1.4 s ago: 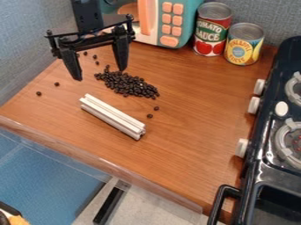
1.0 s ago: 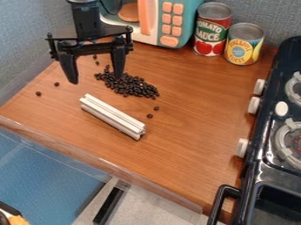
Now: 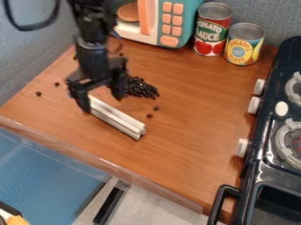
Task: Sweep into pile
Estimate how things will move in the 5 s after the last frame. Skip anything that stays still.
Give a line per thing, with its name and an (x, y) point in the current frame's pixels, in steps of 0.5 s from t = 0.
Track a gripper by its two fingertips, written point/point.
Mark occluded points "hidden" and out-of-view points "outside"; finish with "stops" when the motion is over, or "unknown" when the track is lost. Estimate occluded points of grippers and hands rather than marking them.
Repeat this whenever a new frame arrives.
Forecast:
silver metal bar: (112, 116) (115, 111) (117, 106) (100, 88) (69, 61) (45, 41) (48, 52) (48, 60) (47, 53) (49, 57) (58, 59)
black robot gripper: (87, 112)/(119, 100) (98, 113)/(123, 102) (109, 113)/(127, 104) (94, 97)/(110, 90) (61, 69)/(79, 67) (36, 48)/(55, 51) (39, 56)/(54, 61) (39, 62)/(53, 69) (38, 55)/(52, 62) (39, 59)/(52, 67) (47, 61)/(60, 68)

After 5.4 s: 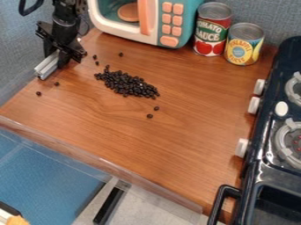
silver metal bar: (58, 59) (70, 65) (77, 70) (88, 74) (100, 76) (97, 64) (86, 50) (77, 49) (81, 52) (88, 55) (98, 63)
black robot gripper: (48, 61)/(61, 69) (59, 66)/(71, 75) (66, 71)/(78, 80) (78, 76)/(90, 84) (90, 78)/(102, 87) (86, 66)/(98, 74) (75, 51)/(87, 59) (68, 48)/(78, 57) (72, 52)/(81, 61) (80, 56)/(87, 65) (90, 63)/(97, 72)

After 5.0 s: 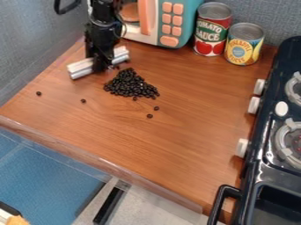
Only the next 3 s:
silver metal bar: (98, 63) (105, 76) (114, 78) (116, 78) (110, 75) (103, 71) (96, 68)
pile of black beans: (130, 85) (133, 89) (135, 93) stops
black robot gripper: (90, 63)/(97, 72) (97, 77)/(103, 88) (105, 78)/(113, 88) (106, 79)/(117, 89) (97, 76)/(111, 86) (89, 72)/(106, 83) (80, 69)/(101, 80)

